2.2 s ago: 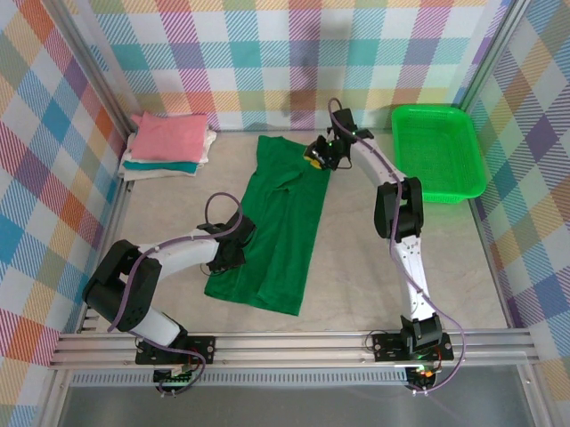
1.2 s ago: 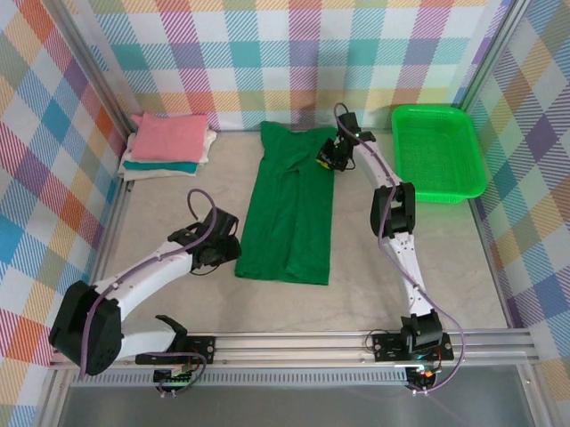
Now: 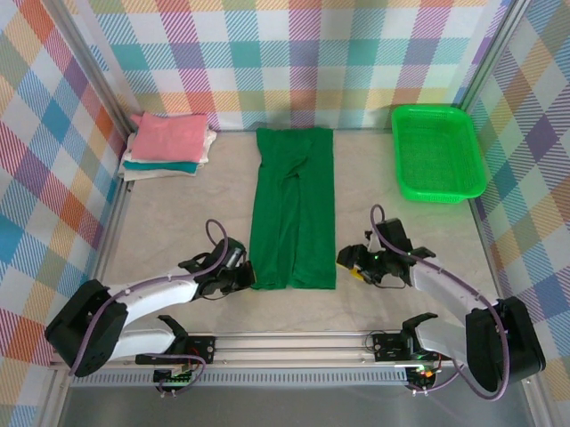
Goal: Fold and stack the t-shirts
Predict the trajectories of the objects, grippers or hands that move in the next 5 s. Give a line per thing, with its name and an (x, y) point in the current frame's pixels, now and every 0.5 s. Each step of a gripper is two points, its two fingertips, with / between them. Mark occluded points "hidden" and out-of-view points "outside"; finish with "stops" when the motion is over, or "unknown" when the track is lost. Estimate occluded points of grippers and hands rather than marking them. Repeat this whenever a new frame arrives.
green t-shirt: (294, 210) (293, 214) (293, 214) (293, 214) (292, 217) (290, 221) (290, 198) (291, 191) stops
robot's left gripper: (252, 278)/(252, 278) (248, 283)/(248, 283) (248, 284)/(248, 284) (249, 283)/(249, 283) (249, 283)/(249, 283) (251, 286)/(251, 286) (246, 228)/(246, 228) (251, 196)/(251, 196) (243, 171)/(258, 166) (255, 211)/(261, 210) (254, 229)/(258, 228)
robot's right gripper: (337, 262)/(350, 271) (332, 279)/(344, 288) (330, 282)/(340, 289) (329, 283)/(337, 289) (329, 283)/(329, 284) (330, 283)/(331, 284) (326, 215)/(326, 215) (327, 190)/(327, 191) (321, 159)/(329, 165) (325, 208)/(325, 208) (322, 227)/(323, 227)

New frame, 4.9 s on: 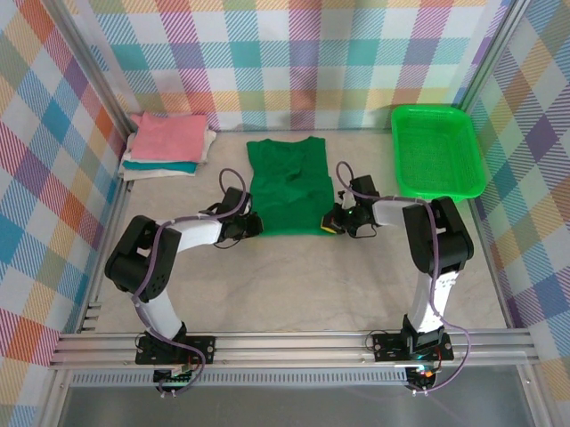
green t-shirt: (291, 188) (290, 200) (290, 205) (290, 205) (290, 205) (290, 205) (291, 206) (291, 208) (292, 210) (294, 235) (295, 222)
robot's left gripper: (255, 228)/(258, 227) (243, 244)/(251, 242) (237, 248)/(247, 243) (246, 249)/(255, 245) (248, 247)/(248, 246) (248, 246)/(248, 246) (248, 246)/(248, 246) (248, 246)/(248, 246) (246, 245)/(246, 245) (246, 276)/(246, 276) (245, 249)/(245, 249)
robot's right gripper: (322, 226)/(322, 226) (323, 245)/(324, 246) (322, 232)/(329, 236) (322, 233)/(329, 237) (336, 233)/(345, 241) (333, 243)/(341, 249) (328, 246)/(335, 252) (329, 249)/(330, 249) (331, 251)/(331, 251) (338, 282)/(338, 282) (342, 250)/(343, 250)

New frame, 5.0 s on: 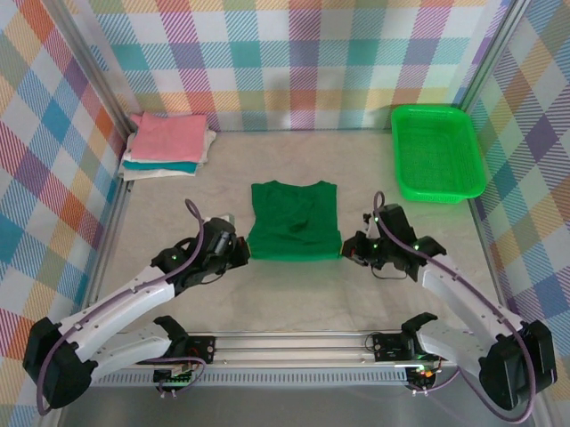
green t-shirt: (295, 222) (293, 209) (293, 208) (294, 204) (294, 196) (295, 192) (292, 199) (287, 210) (281, 221) stops
robot's left gripper: (245, 249)/(245, 249) (245, 197)/(245, 197) (243, 198)/(243, 198) (246, 185)/(246, 185) (251, 167)/(251, 167) (242, 158)/(259, 154) (259, 199)/(266, 198) (254, 222)/(261, 220) (235, 222)/(251, 214) (234, 224)/(252, 218) (259, 216)/(261, 215)
robot's right gripper: (342, 251)/(343, 251) (340, 204)/(340, 204) (340, 200)/(340, 200) (341, 190)/(341, 190) (340, 175)/(341, 175) (334, 160)/(343, 166) (309, 197)/(312, 198) (312, 227)/(314, 228) (307, 235)/(309, 236) stops

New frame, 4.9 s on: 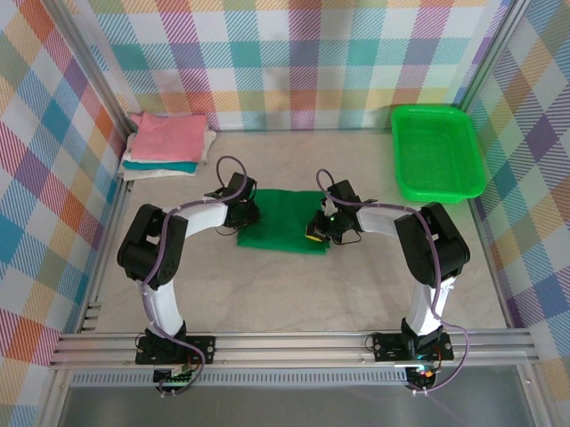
green t-shirt: (282, 221) (280, 217) (269, 201) (246, 169) (222, 137) (203, 119) (191, 123) (179, 127) (172, 130) stops
robot's left gripper: (248, 219)/(254, 217) (258, 213)/(259, 213) (236, 194)/(237, 194) (222, 152)/(223, 152) (196, 118)/(196, 118) (181, 93)/(181, 93) (146, 106)/(146, 106) (131, 114)/(132, 114) (117, 110)/(147, 105) (156, 115)/(193, 110) (157, 221)/(190, 212)
robot's right gripper: (307, 234)/(308, 235) (308, 232)/(311, 234) (309, 202)/(325, 205) (302, 193)/(321, 193) (295, 192)/(314, 190) (293, 191)/(311, 189) (294, 194)/(314, 194) (293, 193)/(312, 192) (291, 186)/(312, 185) (325, 169)/(356, 161) (376, 200)/(410, 200)

